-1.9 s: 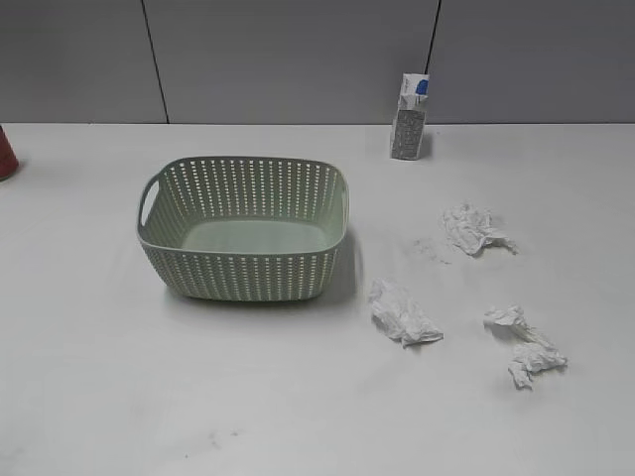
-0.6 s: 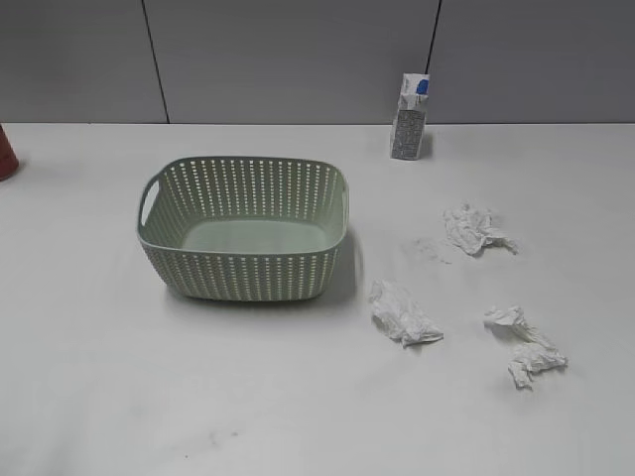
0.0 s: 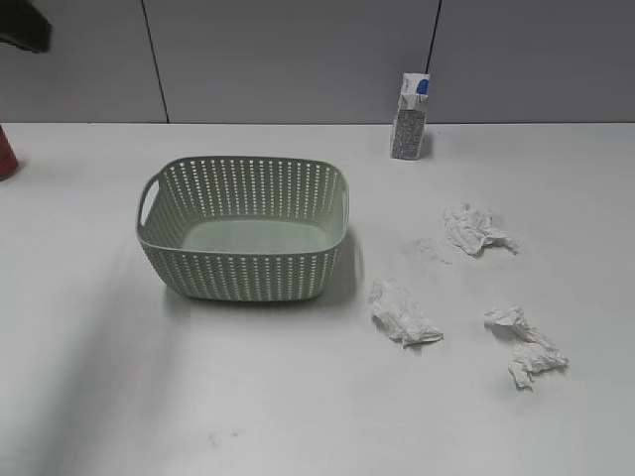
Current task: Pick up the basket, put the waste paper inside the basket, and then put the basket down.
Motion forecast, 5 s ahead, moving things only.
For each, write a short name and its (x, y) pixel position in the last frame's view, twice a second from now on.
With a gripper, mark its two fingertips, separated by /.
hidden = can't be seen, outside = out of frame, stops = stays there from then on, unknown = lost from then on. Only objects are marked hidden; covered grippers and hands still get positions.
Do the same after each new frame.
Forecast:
green perforated plastic basket: (243, 227) (243, 227) (243, 227) (244, 227) (234, 208) (225, 179) (225, 177) (227, 191) (230, 206) (231, 213) (230, 213)
crumpled white paper wad: (476, 230) (476, 230) (476, 230) (476, 230) (476, 230) (476, 230) (476, 230) (476, 231) (475, 232) (427, 188) (335, 104)
robot's left gripper: outside/(39, 42) (120, 156)/(166, 165) (137, 209)/(180, 216) (153, 229)/(185, 232) (165, 229)/(165, 229) (134, 162)/(135, 162) (131, 205)/(132, 205) (147, 214)/(147, 214) stops
robot's right gripper: outside outside outside outside outside outside (633, 206)/outside (475, 180)/(519, 174) (455, 235)/(493, 229) (474, 242)/(479, 241) (385, 82)/(390, 81)

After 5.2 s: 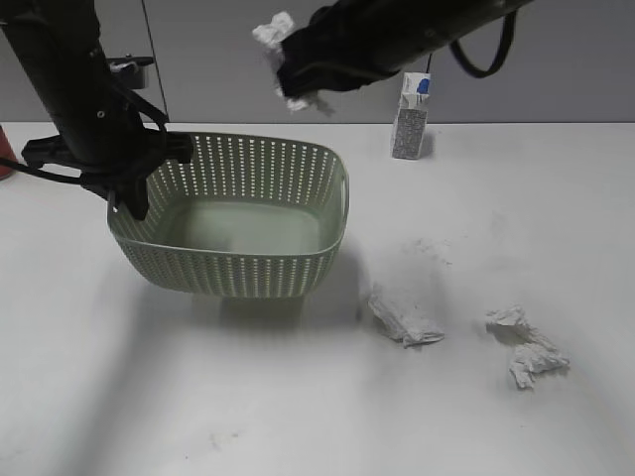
crumpled white paper wad: (291, 63) (280, 135) (270, 207) (266, 236) stops
twisted white paper strip: (528, 347) (528, 347) (528, 347) (523, 330) (514, 302) (456, 198) (324, 75) (265, 173) (300, 239) stops
robot's right gripper: (290, 82)/(295, 81) (242, 193)/(287, 172) (402, 193)/(446, 163) (501, 352)/(549, 334) (510, 350)/(538, 341) (494, 215)/(500, 214) (292, 72)/(298, 70) (240, 204)/(283, 183) (317, 162)/(365, 136) (406, 278)/(451, 254) (389, 318)/(432, 293)

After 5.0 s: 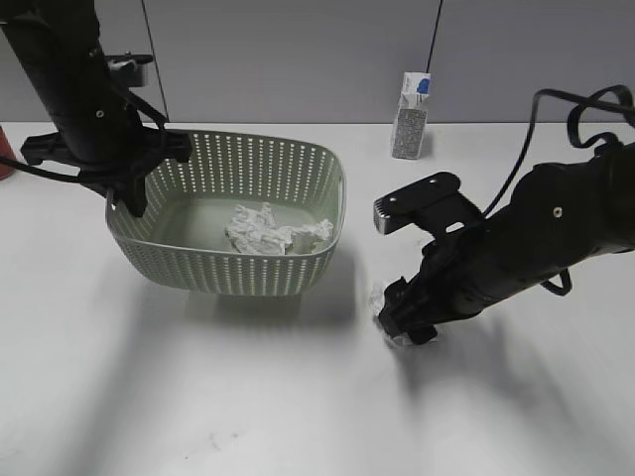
green perforated plastic basket: (227, 211) (227, 214) (227, 214) (229, 211) (231, 207) (243, 193) (256, 193) (258, 212) stops
crumpled white paper wad: (264, 232) (263, 234) (264, 234) (265, 231) (267, 228) (276, 215) (286, 214) (285, 231) stops
twisted white paper strip: (305, 239) (304, 242) (305, 241) (306, 238) (308, 234) (318, 219) (325, 215) (323, 229) stops
oblong crumpled white paper: (403, 314) (395, 315) (382, 196) (318, 69) (290, 208) (300, 194) (310, 192) (307, 213) stops
robot's left gripper: (141, 213)/(141, 213) (140, 214)/(140, 214) (140, 215)/(140, 215) (143, 212)/(143, 212) (144, 210)/(144, 210) (164, 191)/(164, 191) (177, 214)/(179, 213) (126, 217)/(185, 217) outside/(10, 131) outside outside
robot's right gripper: (386, 324)/(427, 297) (378, 341)/(404, 320) (372, 203)/(374, 202) (283, 74)/(285, 73) (244, 164)/(295, 140) (418, 126)/(467, 117) (540, 172)/(593, 164) (591, 208)/outside outside outside outside

